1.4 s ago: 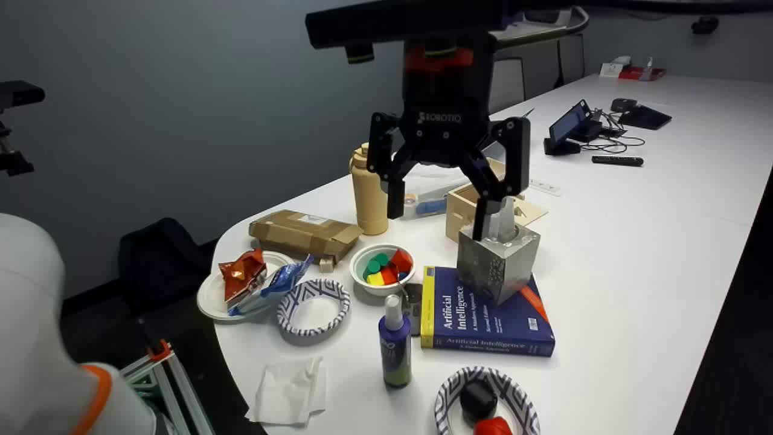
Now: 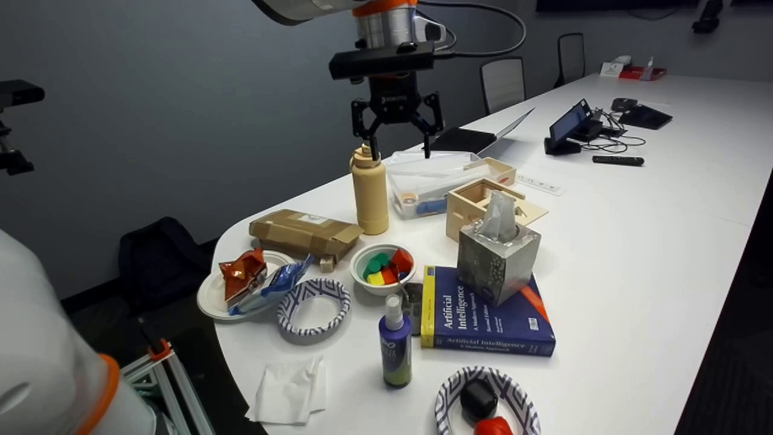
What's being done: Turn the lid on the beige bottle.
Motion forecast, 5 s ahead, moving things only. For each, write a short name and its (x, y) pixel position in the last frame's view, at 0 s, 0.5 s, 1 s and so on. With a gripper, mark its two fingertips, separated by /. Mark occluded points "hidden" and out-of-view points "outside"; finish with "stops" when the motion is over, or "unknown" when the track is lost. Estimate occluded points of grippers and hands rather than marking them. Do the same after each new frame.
gripper: (427, 158)/(379, 161) (412, 144)/(371, 150) (388, 144)/(352, 151) (379, 141)/(346, 150) (385, 143)/(353, 152) (388, 141)/(358, 150) (388, 146)/(361, 153) (381, 150)/(366, 153) stops

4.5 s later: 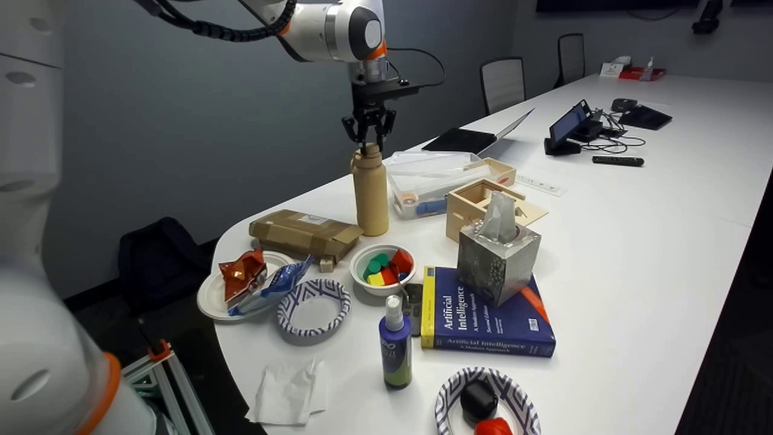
gripper: (380, 151)/(366, 155) (381, 151)/(368, 156) (381, 151)/(371, 156) (382, 151)/(374, 157) (383, 151)/(377, 157) (383, 151)/(379, 158) (383, 151)/(381, 158) (385, 150)/(381, 162) (388, 153)/(384, 168) (403, 148)/(393, 163) (437, 138)/(416, 150)

